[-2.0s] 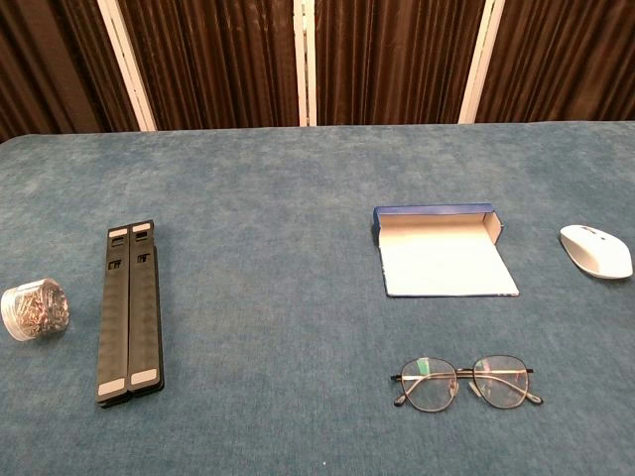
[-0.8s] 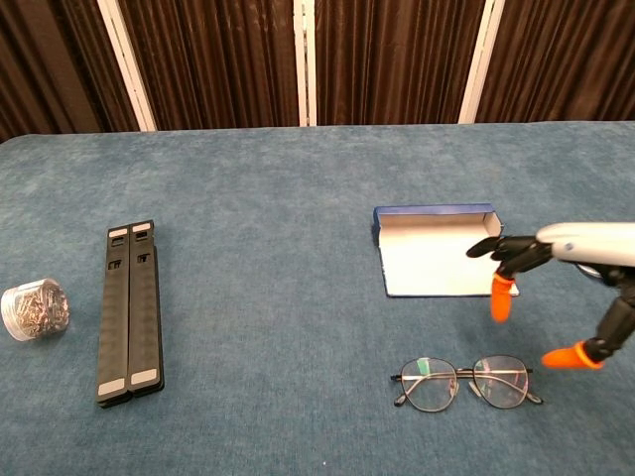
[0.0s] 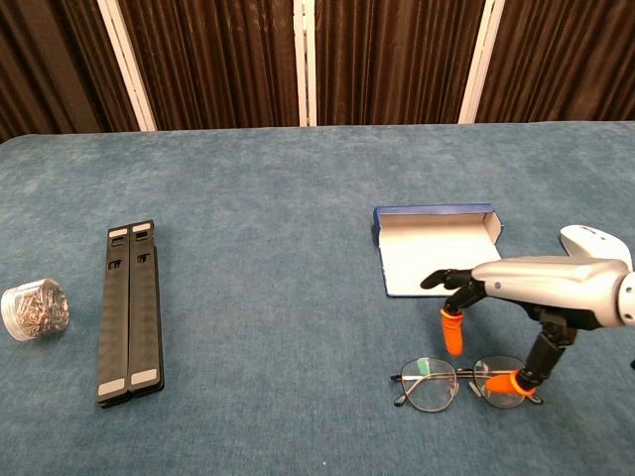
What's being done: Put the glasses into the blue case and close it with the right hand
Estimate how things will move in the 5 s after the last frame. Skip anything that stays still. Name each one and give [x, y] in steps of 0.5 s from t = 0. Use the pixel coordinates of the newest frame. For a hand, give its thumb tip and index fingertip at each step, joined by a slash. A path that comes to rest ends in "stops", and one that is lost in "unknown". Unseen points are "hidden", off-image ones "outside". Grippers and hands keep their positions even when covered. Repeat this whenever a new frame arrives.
wire-frame glasses: [466, 383] [466, 383] [466, 383] [466, 374] [462, 348] [444, 261] [446, 237] stops
right robot hand: [486, 384]/[455, 355] [468, 388]/[446, 363] [465, 386]/[452, 372] [465, 372]/[461, 365] [456, 346]/[458, 340] [439, 255]/[440, 251] [439, 231]/[442, 229] [442, 222]/[439, 215] [445, 232]/[430, 177] [445, 244]/[425, 167] [441, 238]/[426, 164]

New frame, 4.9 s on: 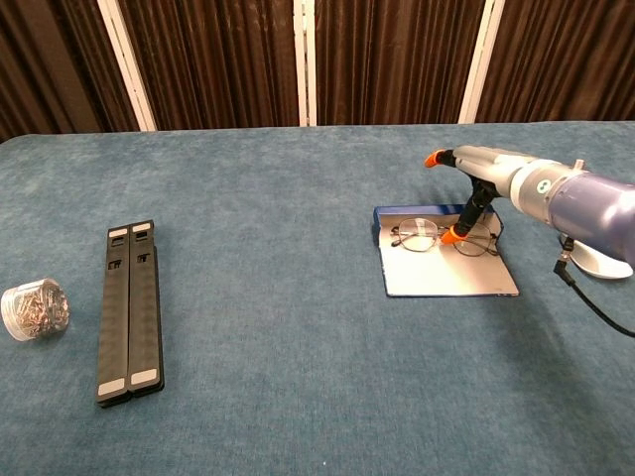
wire-frame glasses: [444, 237] [443, 229] [443, 229] [443, 229] [443, 229] [443, 229] [443, 229] [442, 229] [441, 228] [440, 223] [438, 219]
blue glasses case: [443, 250] [443, 250] [443, 250] [443, 250] [443, 250] [443, 250] [443, 250] [442, 250] [441, 248] [439, 241] [436, 231]
right robot hand: [442, 241]/[426, 166] [440, 228]/[429, 156] [443, 231]/[424, 153] [462, 271]/[412, 183] [464, 294]/[405, 204] [461, 301]/[406, 214] [458, 299]/[407, 218] [458, 300]/[409, 228] [455, 298]/[416, 243] [450, 286]/[419, 249] [447, 269]/[422, 251]

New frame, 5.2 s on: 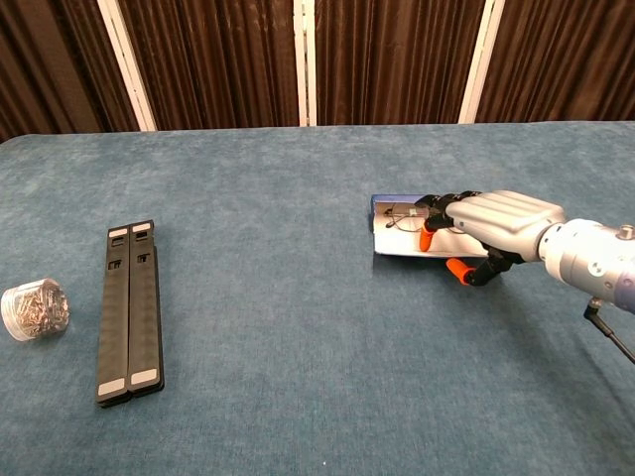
wire-frame glasses: [438, 217] [437, 218] [436, 260] [439, 278] [428, 283] hidden hidden hidden hidden hidden hidden
blue glasses case: [436, 227] [435, 222] [435, 259] [440, 274] [428, 278] [426, 281] [426, 281] [430, 282] [436, 283] stops
right robot hand: [447, 261]/[424, 251] [447, 247]/[434, 241] [462, 251]/[449, 248] [464, 255]/[449, 250] [439, 254]/[418, 240] [436, 257]/[381, 191] [454, 287]/[380, 210] [453, 308]/[387, 256] [444, 305]/[391, 269] [488, 269]/[408, 195] [607, 209]/[532, 76]

